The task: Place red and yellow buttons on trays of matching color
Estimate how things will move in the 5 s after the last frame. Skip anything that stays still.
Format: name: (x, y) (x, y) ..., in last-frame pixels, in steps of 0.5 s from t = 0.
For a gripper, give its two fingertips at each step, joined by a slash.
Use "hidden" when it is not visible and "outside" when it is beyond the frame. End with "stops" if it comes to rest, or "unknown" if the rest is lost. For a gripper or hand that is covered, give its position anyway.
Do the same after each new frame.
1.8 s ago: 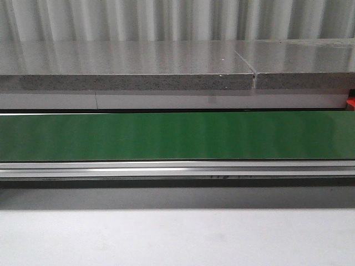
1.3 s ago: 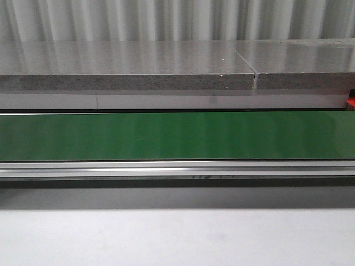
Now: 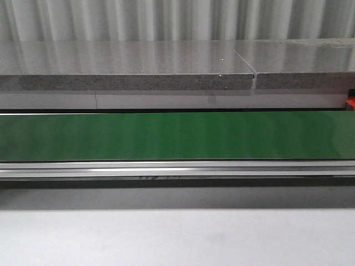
red mushroom push button: hidden hidden hidden hidden hidden (3, 126) (12, 120) (28, 119) (46, 118) (63, 118) (82, 118)

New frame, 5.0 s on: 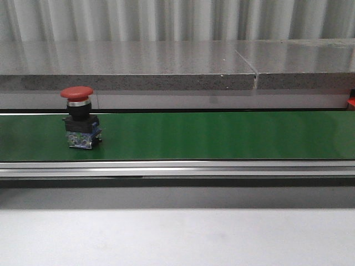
red mushroom push button: (82, 118) (101, 117) (119, 117) (138, 117) (156, 117) (174, 117) (194, 116) (211, 116) (220, 115) hidden hidden
yellow mushroom push button: hidden hidden hidden hidden (6, 115) (19, 114) (36, 113) (54, 113) (73, 112) (92, 112) (111, 112)
robot's right gripper: outside outside outside outside outside (308, 36)/(348, 34) (236, 68)/(269, 62) (208, 100)/(236, 91) (206, 96)/(224, 90) (298, 40)/(319, 40) outside

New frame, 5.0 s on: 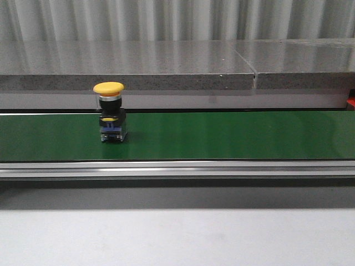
yellow mushroom push button: (111, 112) (128, 112) (146, 111) (162, 111) (179, 111) (199, 111) (219, 111) (239, 110) (257, 110) (272, 110) hidden
robot's right gripper: outside outside outside outside outside outside (351, 46)/outside (298, 70)/(338, 73) (270, 96)/(303, 95) (262, 90)/(283, 88) (294, 65)/(317, 67)

